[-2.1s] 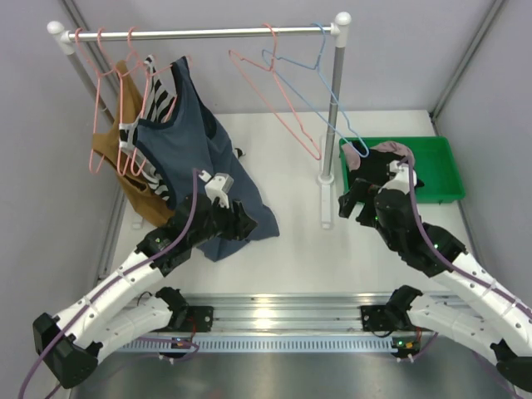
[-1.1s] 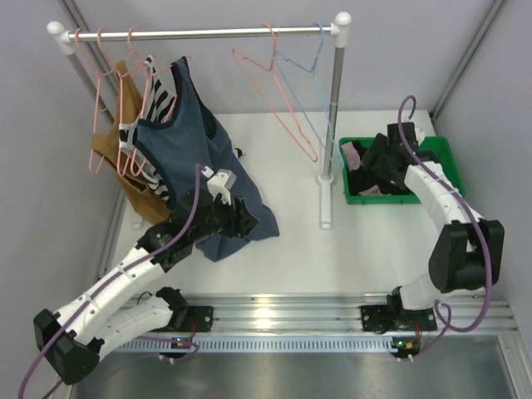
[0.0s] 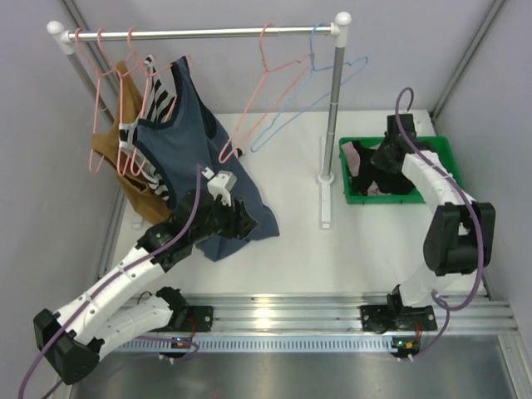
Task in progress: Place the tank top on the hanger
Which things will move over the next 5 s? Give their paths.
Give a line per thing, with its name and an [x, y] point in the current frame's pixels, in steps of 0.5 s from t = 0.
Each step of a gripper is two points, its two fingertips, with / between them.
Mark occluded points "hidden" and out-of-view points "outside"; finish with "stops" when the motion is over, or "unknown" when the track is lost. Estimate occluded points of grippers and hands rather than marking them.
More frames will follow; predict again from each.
black tank top: [382, 170] [389, 145] [364, 159] [341, 182] [330, 225] [328, 227] [328, 227] [328, 227] [328, 227] [330, 226] [323, 223]
pink hanger: [264, 96] [268, 94] [270, 96] [271, 98] [273, 97] [276, 95] [276, 94] [274, 97] stops
robot's left gripper: [244, 220]/[257, 223] [244, 216]/[257, 220] [243, 215]/[258, 219] [244, 209]/[258, 214] [252, 229]/[265, 232] [270, 249]/[281, 253] [284, 261]/[295, 264] [292, 261]/[304, 264] [298, 260]/[305, 261] [300, 251]/[300, 251] [271, 222]/[271, 222]
robot's right gripper: [377, 165]/[377, 165] [408, 104]/[409, 104] [399, 97]/[400, 97] [338, 161]/[339, 161] [319, 230]/[320, 230] [335, 238]/[346, 245] [335, 246]/[343, 247] [328, 260]/[340, 261] [332, 266]/[340, 266] [335, 256]/[336, 256] [352, 218]/[353, 218]

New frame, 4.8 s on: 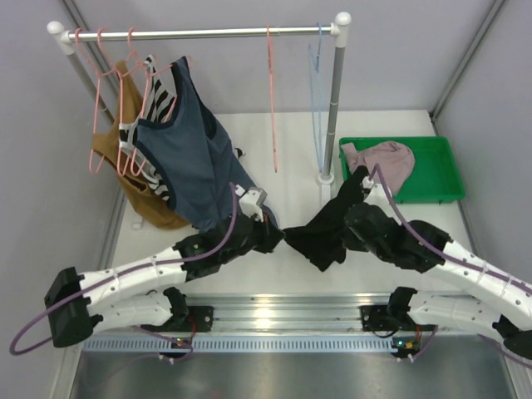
black tank top: [328, 227] [315, 217] [299, 207] [289, 214] [294, 251] [289, 253] [294, 245] [293, 234] [294, 240] [297, 252] [297, 251]
robot's left gripper: [284, 234]/[284, 234] [257, 202]/[257, 202] [243, 174]/[243, 174] [239, 162]/[239, 162] [259, 235]/[259, 235] [256, 229]/[256, 229] [263, 219]/[263, 219] [216, 211]/[216, 211] [237, 222]/[237, 222] [240, 244]/[240, 244] [239, 237]/[246, 236]
robot's right gripper: [343, 233]/[343, 234] [356, 192]/[356, 192] [350, 152]/[351, 152] [346, 150]/[347, 150] [340, 221]/[340, 221] [323, 220]/[324, 220] [340, 207]/[340, 207] [347, 185]/[348, 184] [347, 192]/[348, 192] [326, 225]/[327, 225] [310, 220]/[318, 218]

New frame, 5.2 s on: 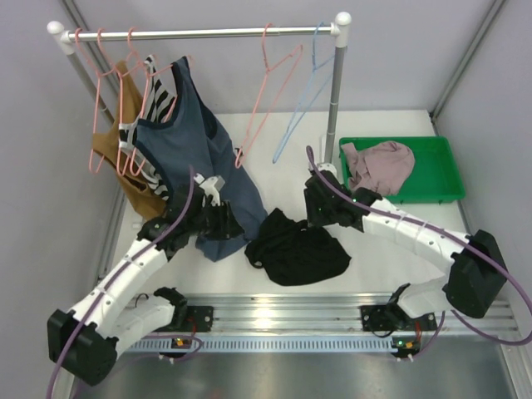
robot's left gripper: [235, 231]/[243, 231] [218, 206]/[227, 208] [223, 107]/[235, 108] [242, 92]/[254, 93] [265, 82]/[281, 84] [262, 90]/[278, 92] [258, 95]/[273, 97] [252, 97]/[268, 99] [239, 95]/[253, 98] [248, 101]/[260, 106] [256, 103]/[265, 108]
robot's right gripper: [309, 219]/[320, 217] [317, 214]/[332, 212] [323, 216]/[339, 214] [330, 220]/[346, 218] [331, 222]/[347, 221] [334, 223]/[349, 222] [334, 225]/[350, 224] [335, 225]/[350, 224] [336, 227]/[352, 226] stops

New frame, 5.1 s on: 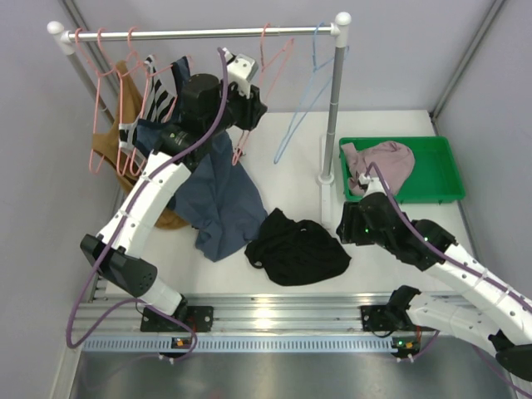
pink hanger: [262, 96] [265, 95] [263, 90] [254, 98] [239, 128] [242, 173] [252, 215] [257, 236] [263, 232] [276, 229] [290, 227]
robot's left gripper: [256, 103]/[265, 107] [259, 104]/[261, 105] [255, 95]/[255, 95] [244, 90]/[244, 90] [232, 124]/[232, 124] [223, 200]/[223, 200] [238, 236]/[238, 236] [246, 240]/[246, 240] [252, 240]/[252, 240] [265, 237]/[265, 237] [281, 232]/[281, 232]
robot's right gripper: [338, 230]/[354, 229] [339, 230]/[355, 229] [339, 230]/[355, 229] [338, 230]/[354, 229] [335, 231]/[350, 230] [326, 235]/[338, 234] [324, 239]/[332, 238] [328, 239]/[330, 239] [329, 232]/[330, 231] [329, 221]/[330, 221] [331, 220]/[331, 220]

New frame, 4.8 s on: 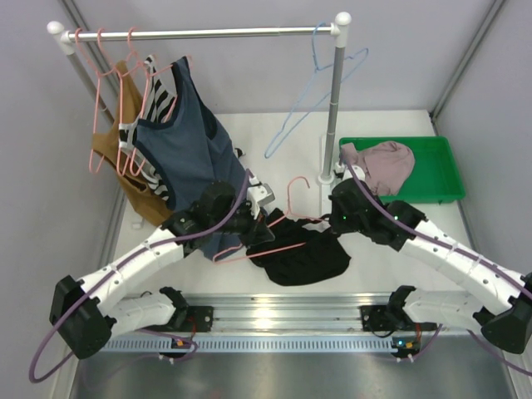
pink hanger: [283, 229] [301, 224] [310, 230] [317, 234] [318, 235] [321, 237] [328, 235] [332, 237] stops
robot's left gripper: [274, 237]/[274, 237] [292, 229]/[292, 229] [306, 239]/[306, 239] [309, 241]/[309, 241] [312, 242]/[312, 242] [308, 235]/[312, 241] [277, 212]/[288, 216] [251, 236]/[260, 237] [253, 258]/[263, 258] [255, 260]/[265, 262] [258, 258]/[263, 258]
robot's right gripper: [330, 220]/[331, 220] [332, 215]/[333, 215] [334, 220]/[342, 219] [324, 213]/[339, 211] [317, 214]/[324, 212] [324, 217]/[327, 217] [327, 215]/[329, 215] [331, 217]/[334, 216] stops

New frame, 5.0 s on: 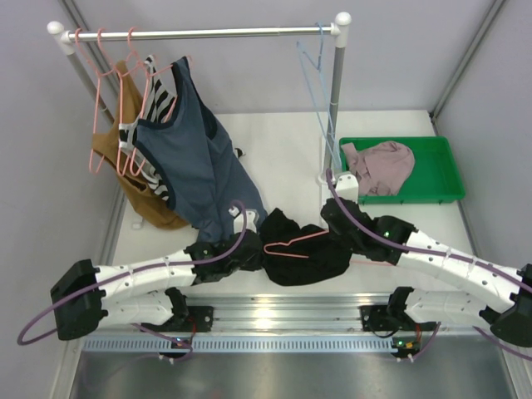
pink hanger: [333, 238] [335, 239] [336, 240] [335, 239] [328, 232] [321, 225] [315, 220] [314, 221] [316, 221] [316, 211] [313, 198]
robot's left gripper: [259, 257]/[263, 257] [257, 257]/[266, 258] [257, 259]/[266, 259] [260, 258]/[260, 258] [265, 245]/[265, 245] [272, 232]/[272, 232] [273, 222]/[273, 222] [263, 214]/[274, 219] [248, 220]/[263, 230] [256, 193]/[274, 213] [250, 173]/[269, 199]
robot's right gripper: [332, 219]/[335, 218] [333, 220]/[336, 220] [333, 221]/[336, 220] [334, 223]/[336, 222] [328, 218]/[331, 217] [316, 206]/[319, 205] [306, 198]/[309, 197] [304, 199]/[307, 199] [305, 199]/[308, 198] [308, 176]/[311, 175] [304, 154]/[308, 152]

